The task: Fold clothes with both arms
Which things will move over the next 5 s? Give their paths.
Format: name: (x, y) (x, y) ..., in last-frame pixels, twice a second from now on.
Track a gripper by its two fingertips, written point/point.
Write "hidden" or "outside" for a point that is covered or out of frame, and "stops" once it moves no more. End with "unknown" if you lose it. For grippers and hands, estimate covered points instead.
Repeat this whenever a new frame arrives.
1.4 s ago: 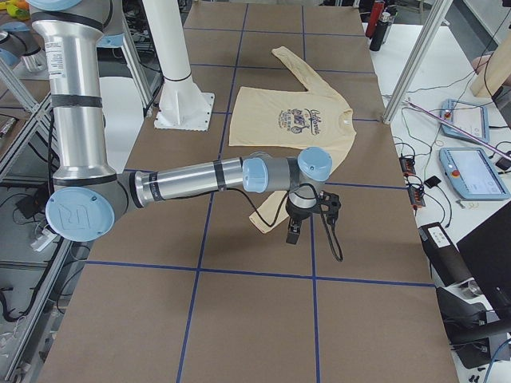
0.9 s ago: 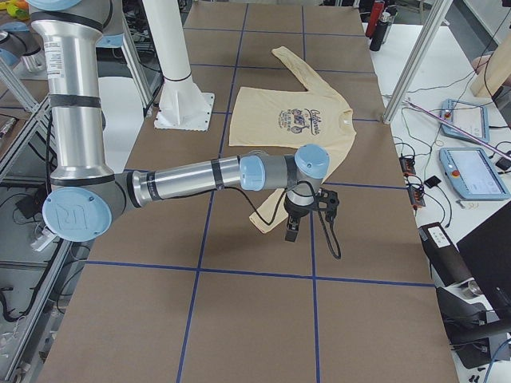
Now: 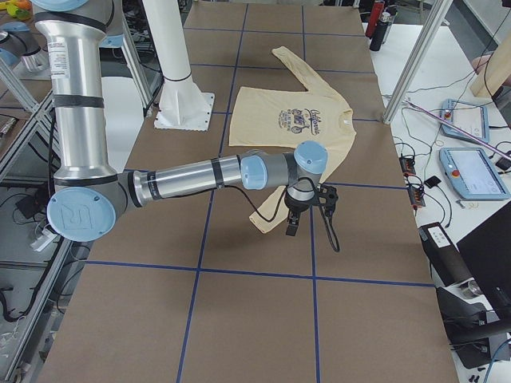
robot's right gripper: (292, 210)/(289, 233) (287, 210)/(280, 231) (279, 215)/(272, 236) (273, 215)/(267, 235) (270, 219)/(264, 236) (268, 223)/(264, 236) (267, 226)/(267, 227) (277, 196)/(277, 197) (307, 146)/(307, 146) (326, 116)/(326, 117) (336, 90)/(336, 90)

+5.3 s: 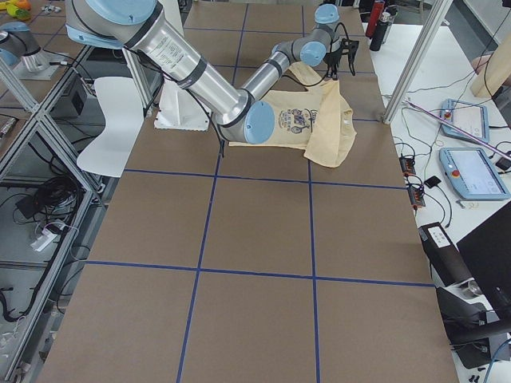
robot's left gripper: outside outside outside outside outside outside (305, 7)/(301, 13) (294, 30)/(291, 35) (288, 38)/(285, 43) (287, 41)/(285, 45) (285, 45)/(283, 48)
robot's right gripper: (335, 80)/(335, 80) (326, 69)/(326, 70) (315, 62)/(315, 62) (307, 58)/(307, 58) (302, 60)/(302, 62) (305, 57)/(303, 67) (309, 63)/(305, 80) (312, 94)/(306, 109) (310, 119)/(303, 134) (310, 124)/(303, 139) (309, 127)/(302, 142)

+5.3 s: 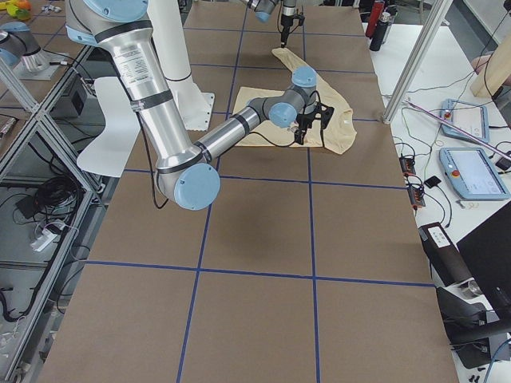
robot's left gripper: (284, 46)/(283, 49) (284, 47)/(283, 48) (284, 47)/(284, 47) (288, 43)/(288, 43) (302, 44)/(302, 44) (307, 54)/(307, 54) (303, 75)/(303, 75) (297, 85)/(297, 85) (293, 96)/(293, 96) (290, 99)/(290, 99) (290, 104)/(290, 104)
robot's right gripper: (309, 129)/(301, 144) (309, 129)/(301, 144) (309, 128)/(301, 144) (310, 131)/(302, 146) (311, 145)/(304, 160) (312, 150)/(306, 166) stops

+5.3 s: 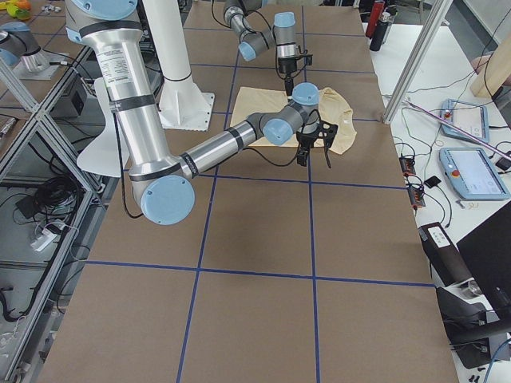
robot's left gripper: (292, 104)/(291, 105) (296, 85)/(295, 87) (293, 73)/(292, 75) (291, 71)/(291, 74) (291, 71)/(291, 74) (291, 71)/(291, 74) (291, 72)/(290, 74) (290, 72)/(290, 75) (290, 72)/(290, 75) (290, 72)/(290, 74) (274, 71)/(278, 73)
robot's right gripper: (311, 148)/(304, 165) (302, 142)/(293, 158) (266, 136)/(254, 149) (240, 137)/(227, 147) (235, 139)/(224, 149) (235, 138)/(224, 148) (234, 139)/(223, 148) (234, 140)/(224, 148) (234, 141)/(226, 147) (232, 141)/(232, 141) (234, 137)/(234, 137)

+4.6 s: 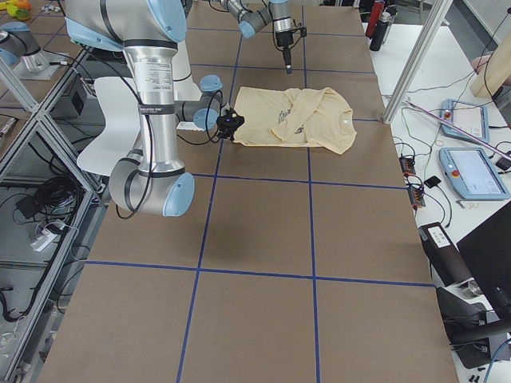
robot's left gripper: (289, 72)/(289, 74) (270, 71)/(274, 74) (248, 80)/(253, 84) (240, 85)/(244, 89) stops

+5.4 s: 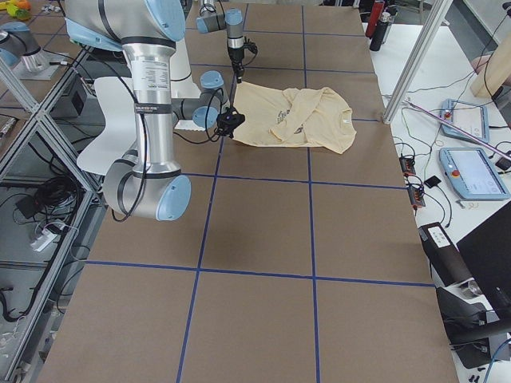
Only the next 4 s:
pale yellow long-sleeve shirt: (292, 118) (287, 116) (291, 116) (295, 116) (300, 116) (304, 115) (309, 114) stops
robot's left gripper: (239, 83)/(240, 83) (232, 75)/(232, 75) (234, 71)/(234, 71) (262, 66)/(262, 66) (281, 67)/(282, 67) (301, 68)/(301, 68) (314, 70)/(314, 70) (320, 76)/(320, 76) (323, 79)/(323, 79)
robot's right gripper: (231, 137)/(231, 137) (223, 135)/(223, 135) (230, 129)/(230, 129) (259, 127)/(259, 127) (283, 127)/(283, 127) (309, 131)/(309, 131) (326, 134)/(326, 134) (330, 137)/(330, 137) (330, 141)/(330, 141)

